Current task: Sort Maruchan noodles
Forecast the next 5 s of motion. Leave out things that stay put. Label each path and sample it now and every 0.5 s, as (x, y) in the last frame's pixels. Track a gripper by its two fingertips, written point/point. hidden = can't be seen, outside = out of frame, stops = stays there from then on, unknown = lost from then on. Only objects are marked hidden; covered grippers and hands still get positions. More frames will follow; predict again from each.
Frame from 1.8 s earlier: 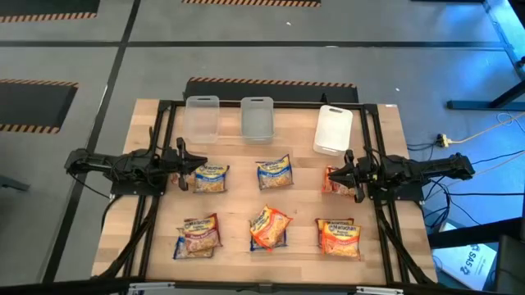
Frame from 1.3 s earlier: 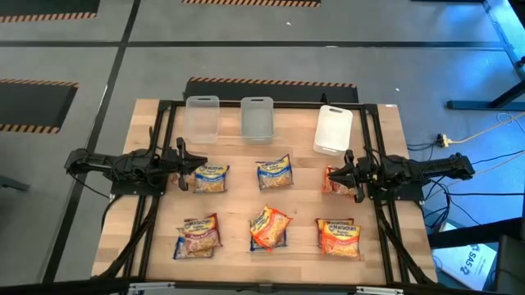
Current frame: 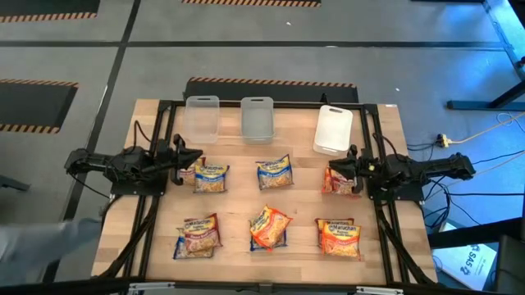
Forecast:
robot's left gripper: (203, 152)/(203, 153) (208, 153)/(208, 154) (217, 159)/(217, 159) (223, 163)/(223, 163) (247, 172)/(247, 172) (267, 180)/(267, 180) (270, 184)/(270, 184) (269, 184)/(269, 184) (269, 182)/(269, 183) (269, 184)/(269, 185) (266, 180)/(267, 184)
robot's right gripper: (329, 166)/(329, 164) (322, 160)/(323, 158) (303, 162)/(307, 153) (290, 166)/(295, 158) (288, 171)/(292, 164) (287, 169)/(291, 162) (287, 171)/(291, 163) (282, 173)/(284, 166) (274, 179)/(276, 172) (274, 176)/(274, 175) (276, 174)/(276, 174)

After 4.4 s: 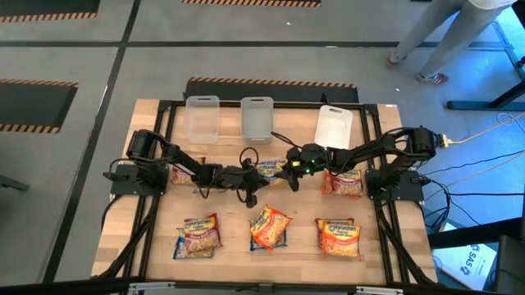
blue Maruchan noodle packet: (273, 172) (273, 172) (274, 173) (273, 170) (272, 169) (271, 171) (268, 172) (264, 168) (262, 164) (263, 165) (267, 169)
robot's left gripper: (269, 183)/(269, 184) (268, 181)/(269, 184) (254, 170)/(256, 178) (251, 167)/(252, 175) (258, 165)/(259, 175) (257, 168)/(257, 178) (262, 175)/(260, 185) (262, 169)/(261, 178) (261, 163)/(262, 171) (261, 167)/(261, 169) (260, 170)/(260, 172)
robot's right gripper: (274, 176)/(275, 174) (275, 175)/(275, 175) (280, 174)/(280, 173) (278, 171)/(278, 171) (277, 168)/(277, 167) (277, 172)/(277, 171) (272, 170)/(272, 169) (271, 163)/(272, 163) (268, 164)/(268, 163) (268, 168)/(269, 162) (281, 169)/(281, 157)

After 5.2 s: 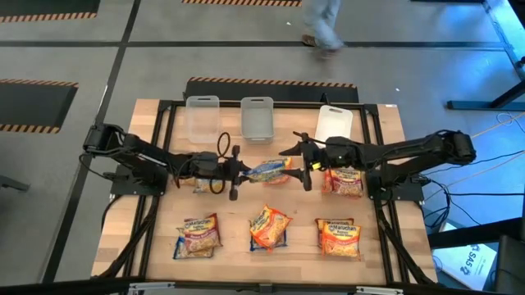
blue Maruchan noodle packet: (268, 170) (265, 174) (264, 174) (264, 174) (273, 166) (304, 133) (331, 115) (334, 115) (329, 114) (322, 108) (328, 111)
robot's left gripper: (260, 174)/(260, 177) (258, 175)/(258, 178) (257, 174)/(257, 177) (257, 174)/(257, 177) (252, 169)/(252, 176) (243, 173)/(243, 179) stops
robot's right gripper: (279, 172)/(279, 156) (263, 182)/(261, 165) (263, 185)/(262, 169) (263, 177)/(263, 172) (269, 172)/(269, 170) (311, 129)/(311, 127) (333, 114)/(333, 113) (334, 115)/(334, 114) (326, 113)/(326, 112) (318, 108)/(318, 107) (328, 111)/(328, 110)

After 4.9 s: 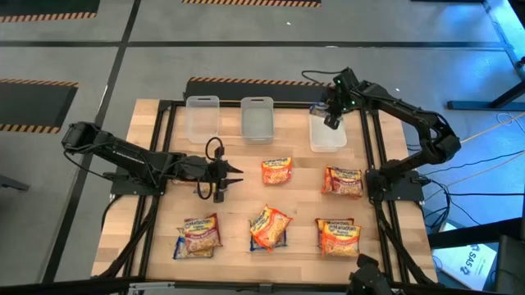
blue Maruchan noodle packet: (327, 111) (333, 111) (336, 116) (338, 119) (336, 117) stops
robot's left gripper: (243, 173)/(243, 179) (243, 173)/(243, 179) (244, 173)/(244, 179) (244, 173)/(244, 179) (244, 173)/(244, 179) (244, 172)/(244, 179) (245, 172)/(245, 179) (245, 173)/(245, 180) (249, 199)/(248, 205) (247, 215)/(246, 221) (245, 219)/(244, 225)
robot's right gripper: (326, 111)/(326, 110) (332, 110)/(332, 109) (335, 113)/(335, 112) (335, 117)/(335, 116) (331, 116)/(332, 114) (332, 110)/(335, 102) (332, 118)/(337, 109) (294, 166)/(296, 156) (279, 204)/(278, 192) (283, 233)/(281, 221) (289, 246)/(288, 234)

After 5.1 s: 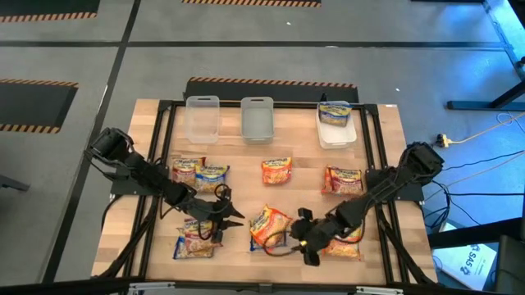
blue Maruchan noodle packet: (211, 179) (211, 179) (211, 179) (211, 179) (211, 179) (217, 179) (234, 181) (243, 188) (244, 189) (246, 190) (249, 190)
robot's left gripper: (245, 219)/(244, 225) (232, 197)/(232, 203) (219, 165)/(222, 174) (213, 165)/(215, 174) (215, 172)/(216, 177) (221, 172)/(221, 172) (238, 176)/(238, 176) (245, 185)/(245, 185) (246, 186)/(246, 186) (248, 190)/(248, 190) (249, 193)/(249, 193)
robot's right gripper: (291, 249)/(290, 237) (285, 238)/(286, 226) (284, 236)/(284, 224) (282, 236)/(283, 224) (281, 235)/(282, 223) (281, 235)/(282, 223) (281, 222)/(283, 210) (261, 200)/(265, 190) (250, 195)/(254, 185) (247, 196)/(251, 187) (247, 195)/(248, 190)

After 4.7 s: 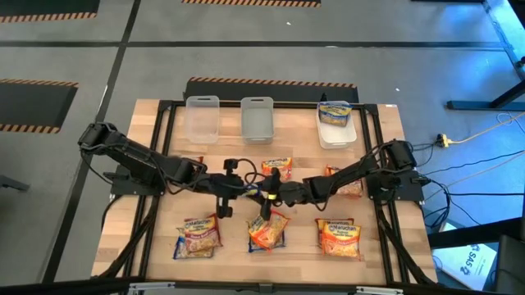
blue Maruchan noodle packet: (247, 190) (250, 190) (273, 186) (272, 187) (269, 186) (264, 184) (257, 184) (255, 188) (253, 191) (253, 191) (268, 179)
robot's left gripper: (248, 191)/(248, 191) (247, 189)/(246, 194) (236, 180)/(236, 188) (250, 182)/(249, 194) (261, 184)/(260, 196) (262, 182)/(261, 193) (255, 182)/(255, 190) (247, 187)/(247, 195) (249, 187)/(249, 195) (249, 186)/(249, 196) (234, 182)/(234, 194)
robot's right gripper: (246, 196)/(249, 187) (249, 194)/(251, 189) (276, 189)/(277, 184) (274, 192)/(275, 186) (273, 189)/(274, 183) (265, 188)/(265, 181) (268, 191)/(270, 179) (266, 204)/(267, 184) (249, 199)/(252, 180) (250, 194)/(250, 187) (264, 189)/(264, 185)

